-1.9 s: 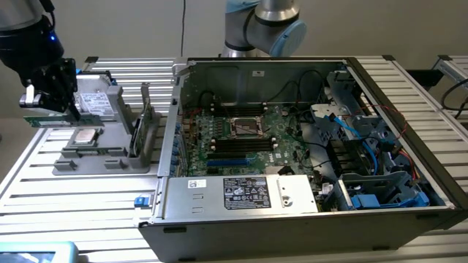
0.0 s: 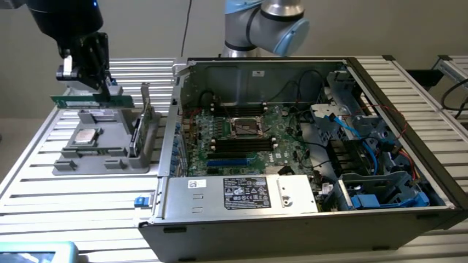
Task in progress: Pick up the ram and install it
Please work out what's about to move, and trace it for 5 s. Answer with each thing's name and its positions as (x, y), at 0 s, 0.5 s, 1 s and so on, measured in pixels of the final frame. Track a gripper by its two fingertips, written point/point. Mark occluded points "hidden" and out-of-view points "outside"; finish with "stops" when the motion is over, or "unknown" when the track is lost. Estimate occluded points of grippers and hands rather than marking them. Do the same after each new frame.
green RAM stick: (93, 102) (104, 98) (116, 94) (129, 92) (142, 90) (156, 89) (170, 88) (183, 88) (196, 88) (209, 87) (222, 87)
gripper: (105, 100)/(104, 101) (116, 96)/(116, 96) (129, 92)/(129, 93) (142, 90)/(142, 91) (156, 89)/(155, 89) (169, 87)/(169, 88) (183, 86)/(183, 87) (196, 86)/(196, 87) (210, 86)/(210, 87) (223, 85)/(223, 86) (234, 85)/(234, 86)

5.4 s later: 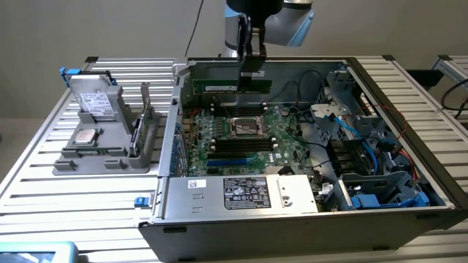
green RAM stick: (232, 86) (240, 85) (242, 82) (243, 77) (244, 75) (244, 75) (244, 76) (244, 78) (245, 81) (245, 84) (245, 85)
gripper: (244, 85)/(245, 86) (252, 83)/(252, 84) (253, 80)/(253, 80) (254, 75)/(254, 75) (255, 72)/(255, 73) (254, 72)/(255, 73) (254, 74)/(254, 74) (254, 76)/(255, 77) (255, 79)/(255, 80) (255, 82)/(255, 82) (255, 83)/(255, 84)

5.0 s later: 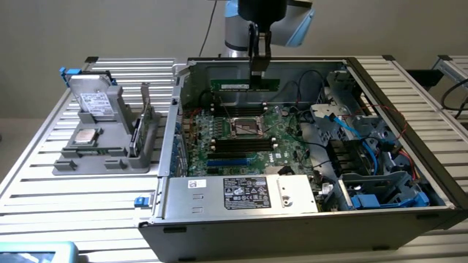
gripper: (255, 83)/(255, 84) (256, 84)/(256, 85) (258, 85)/(258, 86) (258, 86)/(258, 87) (258, 86)/(258, 87) (258, 87)/(258, 88) (258, 88)/(258, 89) (257, 90)/(258, 90) stops

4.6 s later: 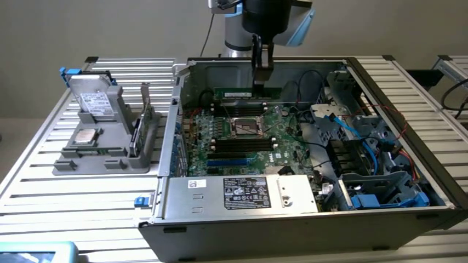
gripper: (257, 92)/(257, 92) (257, 93)/(257, 93) (257, 94)/(257, 95) (257, 95)/(257, 96) (257, 97)/(257, 97) (257, 98)/(258, 98) (258, 98)/(258, 99) (260, 98)/(261, 99) stops

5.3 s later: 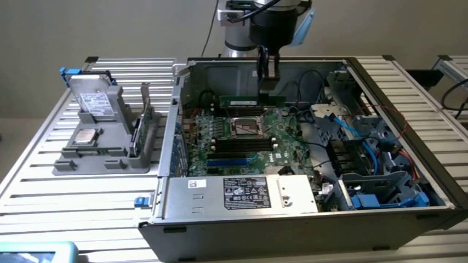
green RAM stick: (252, 102) (250, 102) (248, 104) (248, 105) (247, 106) (247, 107) (247, 108) (246, 109) (246, 111) stops
gripper: (262, 100)/(262, 101) (259, 101)/(259, 102) (258, 102)/(258, 103) (257, 103)/(257, 104) (257, 104)/(257, 105) (256, 105)/(256, 106) (255, 106)/(256, 106) (256, 107)/(256, 108) (256, 109)/(256, 110) stops

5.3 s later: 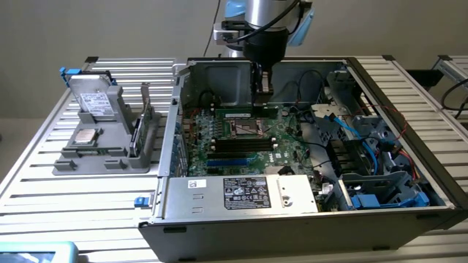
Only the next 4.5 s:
green RAM stick: (246, 114) (246, 116) (246, 118) (246, 120) (246, 122) (246, 123) (246, 124) stops
gripper: (256, 112)/(256, 113) (255, 115)/(255, 115) (255, 116)/(255, 117) (255, 118)/(255, 119) (255, 120)/(255, 120) (255, 122)/(255, 122) (255, 123)/(255, 124) stops

